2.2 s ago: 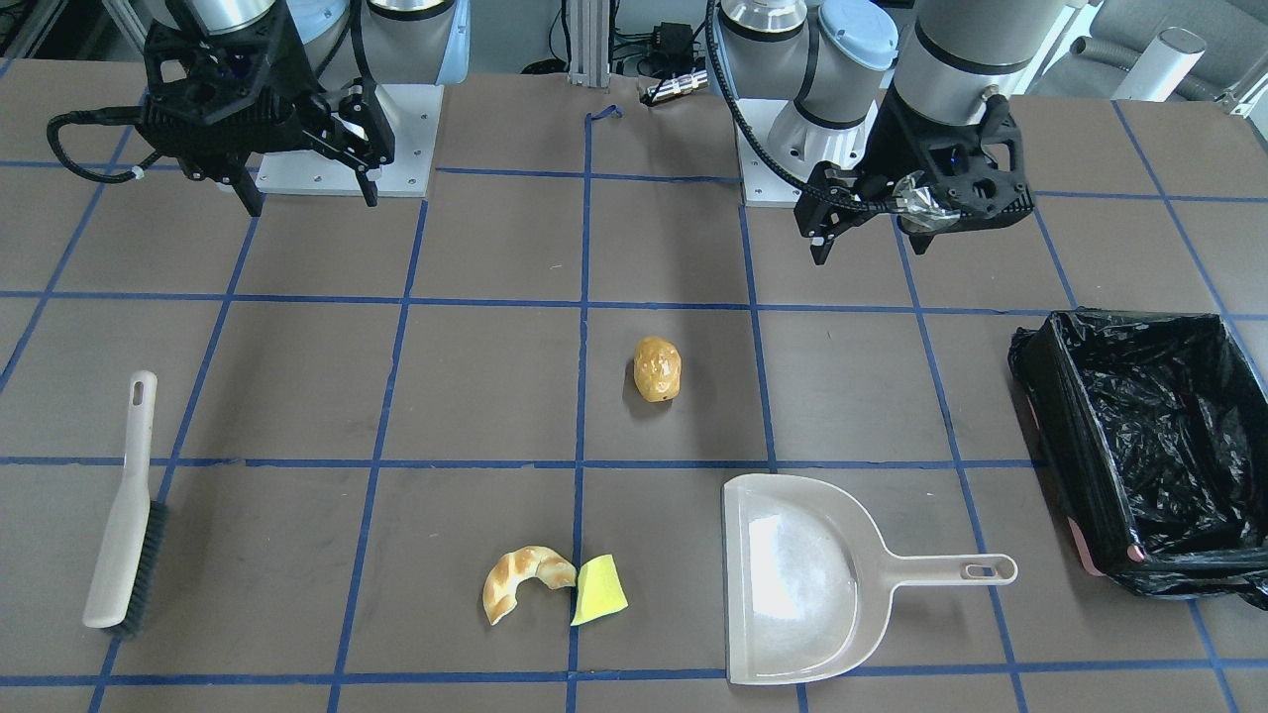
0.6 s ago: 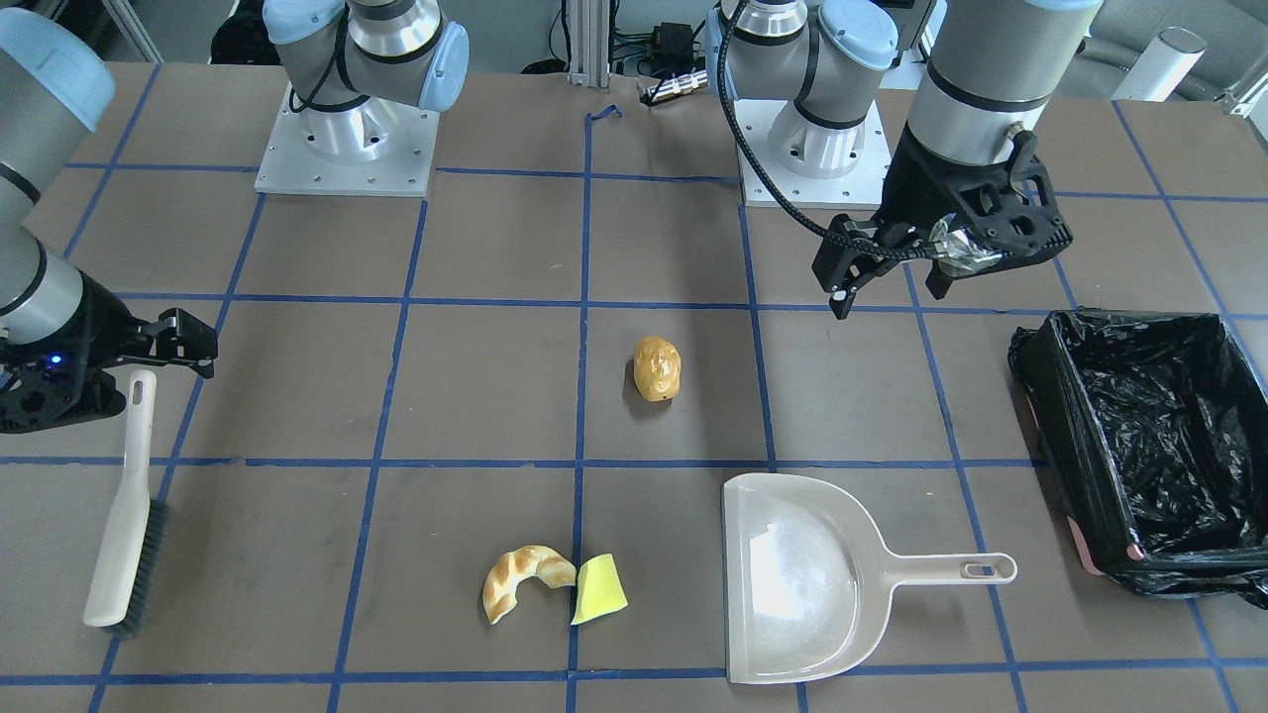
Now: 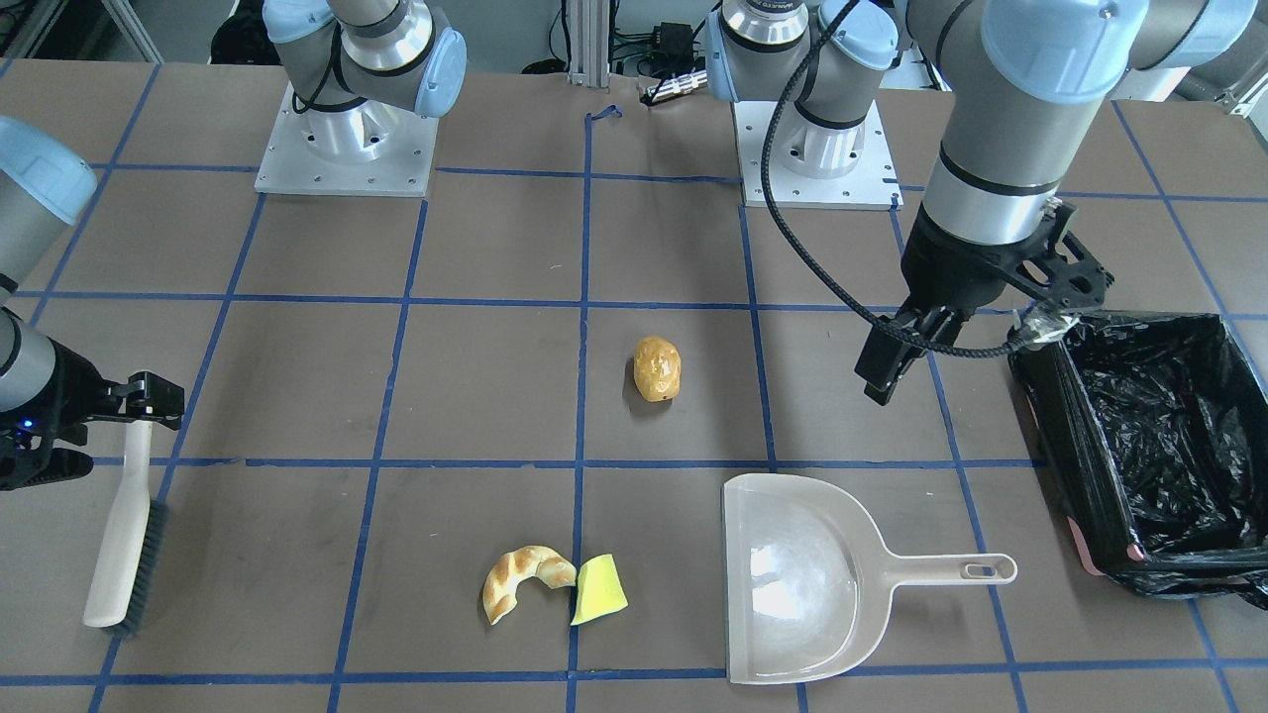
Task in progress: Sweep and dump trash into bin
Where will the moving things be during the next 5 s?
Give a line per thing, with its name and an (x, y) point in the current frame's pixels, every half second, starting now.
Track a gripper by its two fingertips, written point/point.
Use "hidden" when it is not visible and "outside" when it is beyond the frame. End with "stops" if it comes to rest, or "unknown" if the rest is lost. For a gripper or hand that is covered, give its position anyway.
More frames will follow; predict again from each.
white hand brush: (125, 519) (126, 519) (126, 519) (133, 519) (160, 517) (188, 515) (308, 495) (417, 523) (521, 540) (623, 553) (693, 559)
curved croissant: (525, 580) (525, 580) (525, 580) (525, 580) (525, 580) (525, 580) (525, 580) (525, 580) (594, 580) (680, 579) (744, 580)
yellow sponge piece: (598, 590) (598, 590) (598, 590) (598, 590) (598, 590) (598, 590) (598, 590) (598, 590) (666, 572) (751, 550) (808, 535)
robot's left gripper: (935, 347)/(876, 396) (970, 414)/(932, 475) (968, 473)/(943, 541) (966, 507)/(955, 583) (974, 522)/(963, 599) (973, 522)/(962, 599) (959, 525)/(956, 602) (952, 529)/(955, 605) (951, 548)/(953, 589) stops
robot's right gripper: (175, 422)/(87, 436) (173, 411)/(92, 420) (180, 409)/(107, 417) (158, 415)/(134, 417) (152, 416)/(128, 418) (213, 405)/(188, 407) (342, 389)/(318, 387) (457, 415)/(434, 411) (543, 435)/(522, 432) (650, 452)/(629, 450) (711, 452)/(689, 452)

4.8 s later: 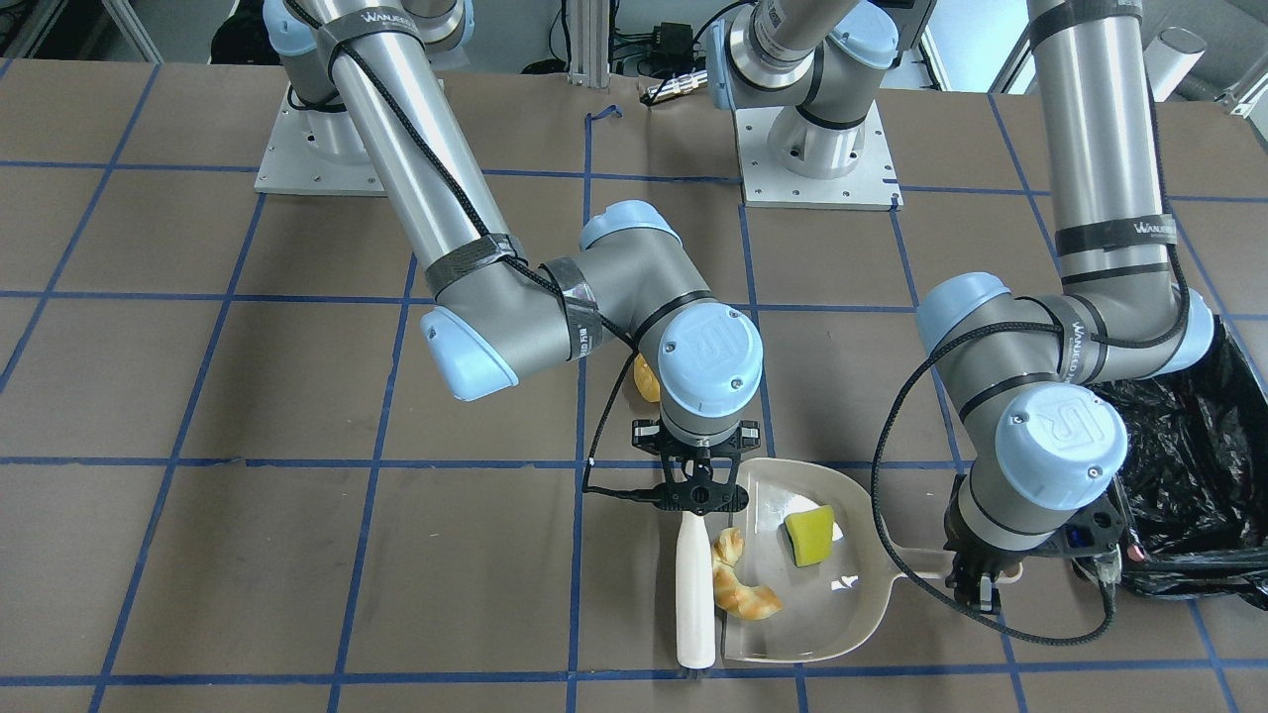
white hand brush: (693, 562) (691, 550) (686, 533) (624, 448) (563, 362) (561, 328) (604, 334) (647, 340) (675, 351) (690, 367) (671, 380)
white dustpan: (826, 560) (825, 562) (824, 559) (818, 508) (813, 456) (810, 427) (809, 416) stops
orange-brown potato: (656, 368) (656, 368) (656, 368) (656, 368) (656, 368) (664, 371) (679, 377) (694, 382) (715, 385) (741, 386) (728, 386)
curved croissant: (739, 578) (755, 584) (770, 587) (766, 534) (761, 482) (759, 454) (760, 443) (760, 433) (763, 433) (768, 443) (768, 450)
yellow sponge piece: (808, 535) (808, 535) (808, 532) (804, 482) (800, 433) (797, 406) (795, 395) (793, 384) (800, 383) (813, 391) (819, 397)
robot's left gripper: (953, 553)/(956, 582) (948, 555)/(951, 584) (950, 553)/(952, 582) (950, 519)/(952, 547) (936, 450)/(938, 476) (928, 391)/(930, 416) (919, 373)/(923, 397) (917, 376)/(920, 400) stops
robot's right gripper: (700, 454)/(678, 453) (738, 450)/(716, 449) (701, 417)/(678, 416) (624, 320)/(602, 318) (573, 250)/(552, 247) (595, 226)/(576, 221) (635, 226)/(617, 222) (669, 251)/(650, 247) (726, 285)/(708, 282) (752, 302)/(733, 300) (681, 292)/(660, 289)

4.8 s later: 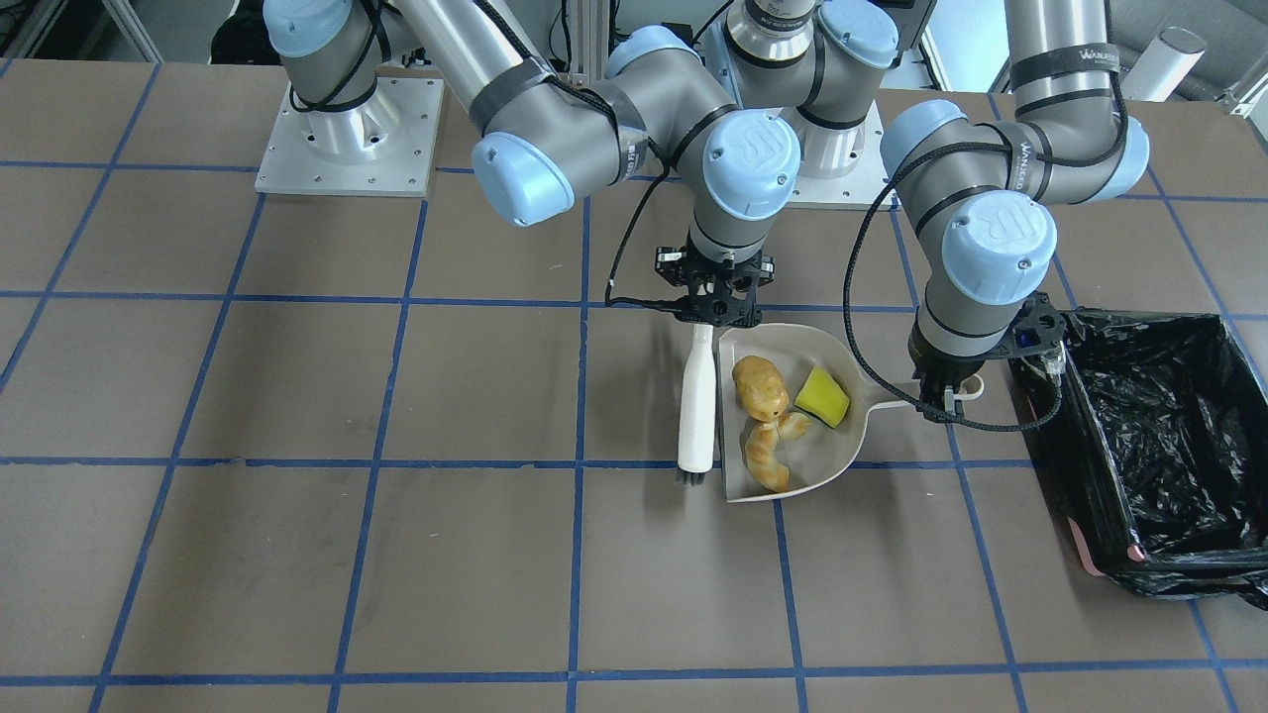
white hand brush: (699, 378) (608, 384) (516, 389) (457, 378) (463, 365) (519, 370) (576, 376) (641, 388) (707, 401) (745, 409) (723, 413)
orange-brown potato: (759, 386) (663, 385) (566, 385) (522, 385) (541, 387) (580, 388) (619, 390) (682, 391) (747, 392) (788, 385) (787, 373)
robot's left gripper: (920, 383)/(924, 407) (900, 385)/(904, 410) (897, 386)/(901, 410) (897, 386)/(901, 410) (894, 390)/(898, 414) (913, 399)/(917, 423) stops
robot's right gripper: (712, 293)/(692, 291) (586, 298)/(564, 295) (543, 296)/(522, 292) (469, 278)/(448, 273) (501, 268)/(481, 263) (548, 272)/(529, 267) (601, 294)/(583, 290) (675, 313)/(657, 309) (737, 319)/(718, 315) (768, 328)/(749, 326) (749, 326)/(730, 324)

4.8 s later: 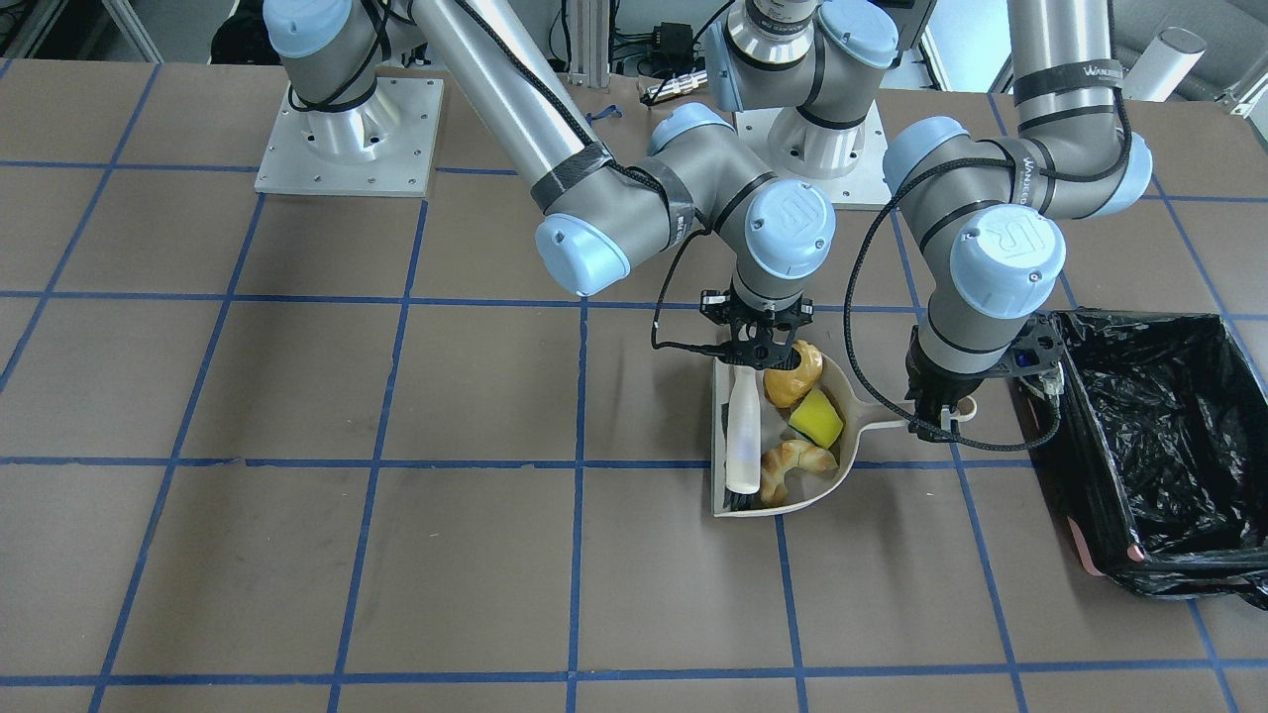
white hand brush: (745, 410) (676, 420) (607, 429) (480, 452) (299, 488) (121, 523) (122, 531) (122, 539) stops
white dustpan: (802, 426) (787, 422) (772, 418) (804, 412) (881, 405) (959, 398) (1049, 388) (1140, 378) (1230, 369) (1246, 394) (1256, 404)
orange-brown potato: (792, 374) (775, 371) (757, 368) (787, 362) (861, 353) (935, 344) (1013, 331) (1092, 318) (1171, 305) (1118, 368) (1096, 394)
curved croissant: (792, 467) (775, 465) (757, 463) (789, 459) (868, 454) (947, 449) (1038, 438) (1129, 426) (1220, 414) (1231, 438) hidden
yellow sponge piece: (816, 418) (800, 414) (783, 410) (815, 404) (894, 397) (973, 390) (1063, 380) (1154, 370) (1244, 361) (1257, 386) (1262, 396)
robot's left gripper: (912, 404)/(916, 428) (907, 405)/(910, 430) (879, 403)/(882, 428) (891, 394)/(896, 421) (971, 389)/(979, 418) (1092, 375)/(1100, 404) (1221, 346)/(1230, 373) outside outside outside outside
robot's right gripper: (757, 329)/(738, 326) (726, 317)/(706, 315) (664, 318)/(643, 315) (514, 333)/(490, 330) (341, 373)/(315, 372) (179, 409)/(154, 407) (157, 435)/(133, 434) (173, 434)/(150, 434) (167, 442)/(143, 442) (155, 451)/(74, 447) (88, 412)/outside

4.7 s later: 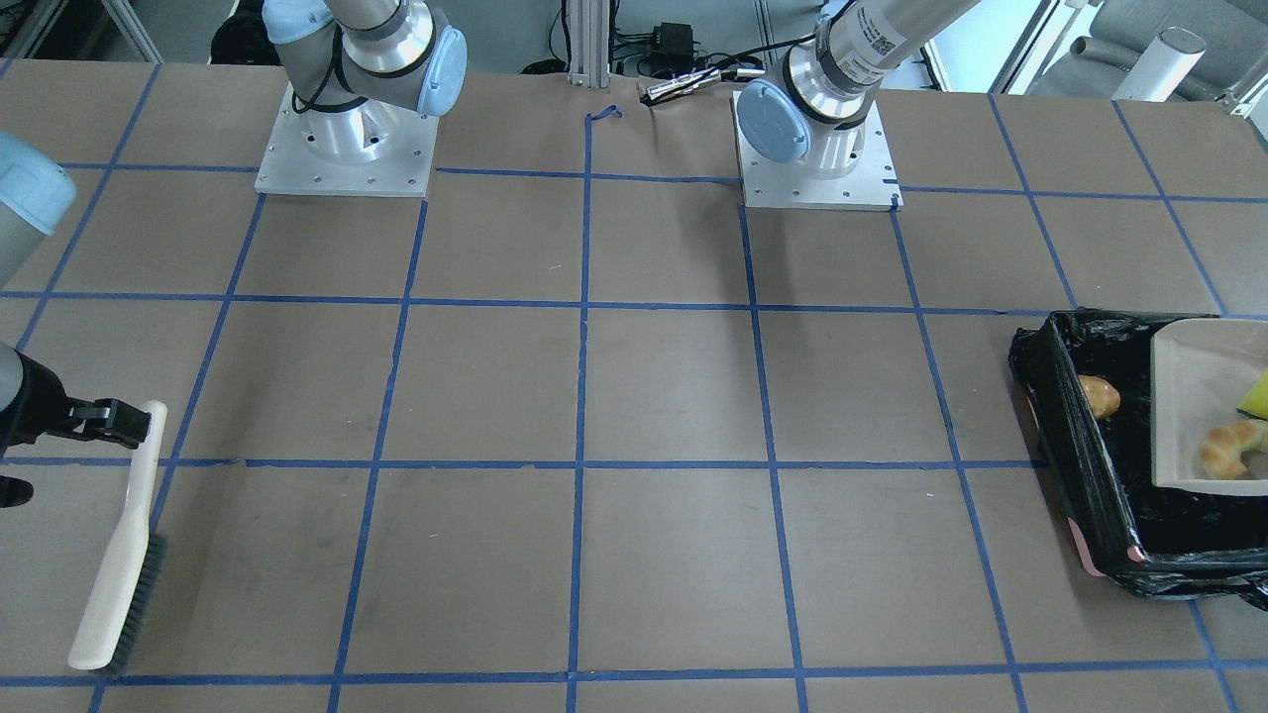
white dustpan: (1252, 404) (1259, 403) (1265, 402) (1266, 397) (1266, 388) (1266, 379) (1266, 369) (1156, 374) (1033, 380) (927, 429) (870, 480)
yellow sponge piece: (1262, 396) (1262, 395) (1262, 395) (1264, 392) (1249, 412) (1206, 467) (1163, 522) stops
robot's left gripper: outside outside outside outside outside outside outside outside (1208, 358)/(1212, 388) (1083, 398)/(1090, 428) (1012, 459)/(1020, 489)
robot's right gripper: (133, 441)/(38, 435) (71, 375)/outside (196, 323)/(85, 307) (300, 310)/(198, 288) (308, 323)/(206, 302) stops

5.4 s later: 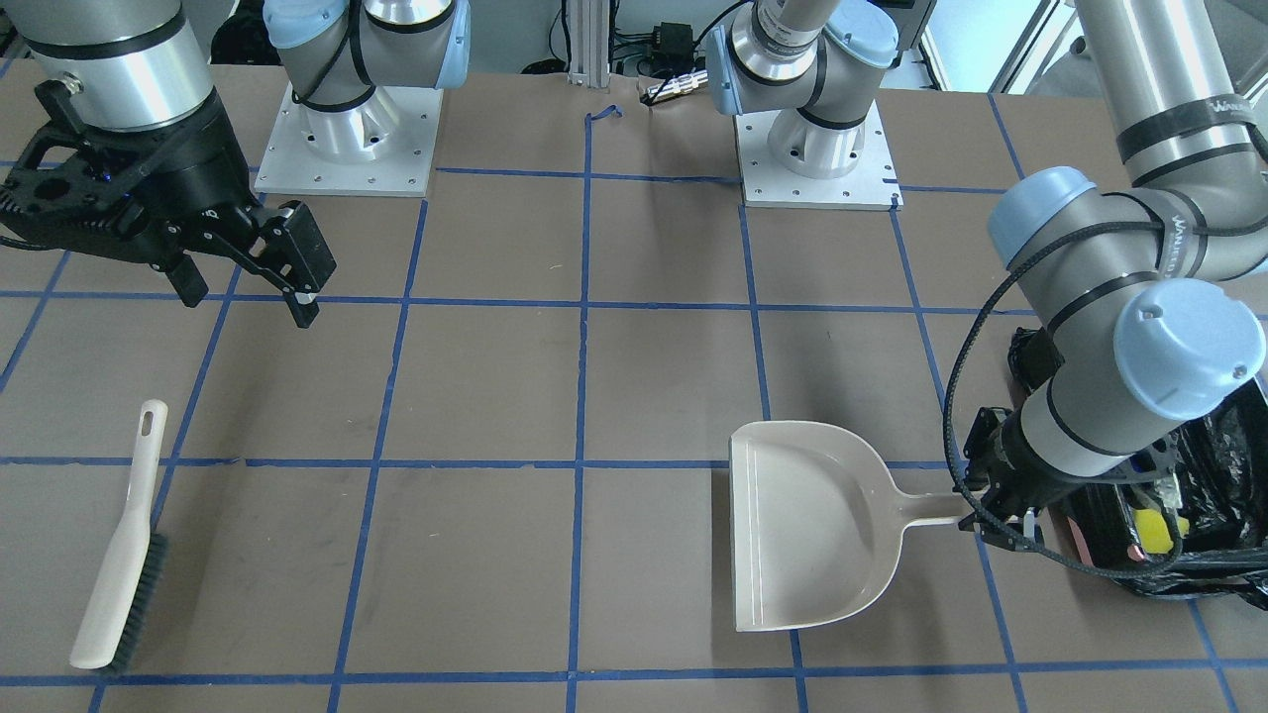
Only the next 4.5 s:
white dustpan: (830, 521) (823, 544) (817, 567) (822, 568) (827, 570) (828, 569) (828, 567) (828, 565) stops
robot's left gripper: (964, 494)/(970, 524) (947, 530)/(953, 560) (944, 545)/(950, 575) (956, 546)/(961, 576) (953, 549)/(959, 579) (957, 557)/(963, 587) (951, 553)/(956, 583) (948, 544)/(953, 573) stops

